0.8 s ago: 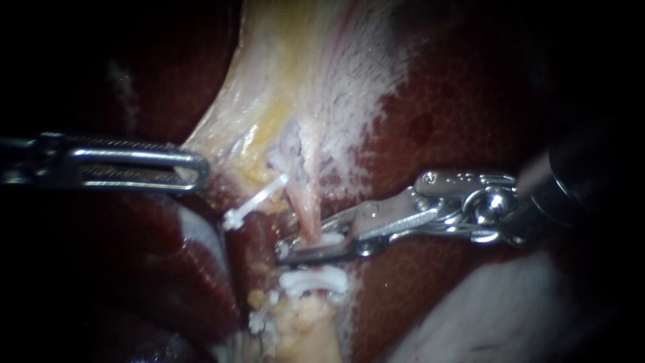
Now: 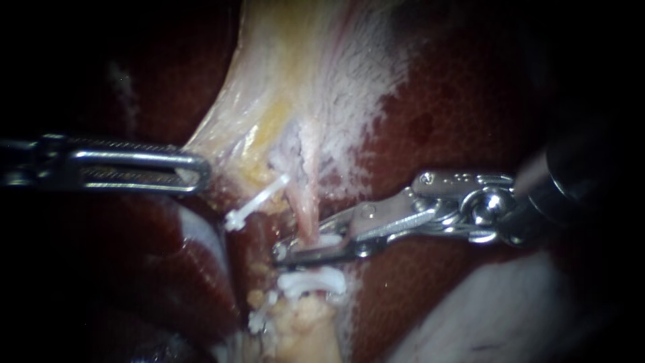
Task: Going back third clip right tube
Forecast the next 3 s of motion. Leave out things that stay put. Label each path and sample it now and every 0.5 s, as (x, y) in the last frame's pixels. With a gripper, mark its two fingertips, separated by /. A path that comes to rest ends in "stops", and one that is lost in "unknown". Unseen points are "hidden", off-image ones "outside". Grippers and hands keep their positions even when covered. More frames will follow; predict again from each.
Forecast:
left gripper: (207, 166)/(206, 182) (206, 167)/(205, 182) (206, 168)/(204, 183) (207, 169)/(205, 184) (212, 170)/(210, 185) (231, 177)/(230, 191) (250, 185)/(249, 198)
right gripper: (277, 249)/(276, 264) (304, 225)/(302, 258) (330, 201)/(327, 252) (357, 181)/(353, 247) (380, 178)/(382, 246) (389, 179)/(393, 248) (389, 181)/(393, 250)

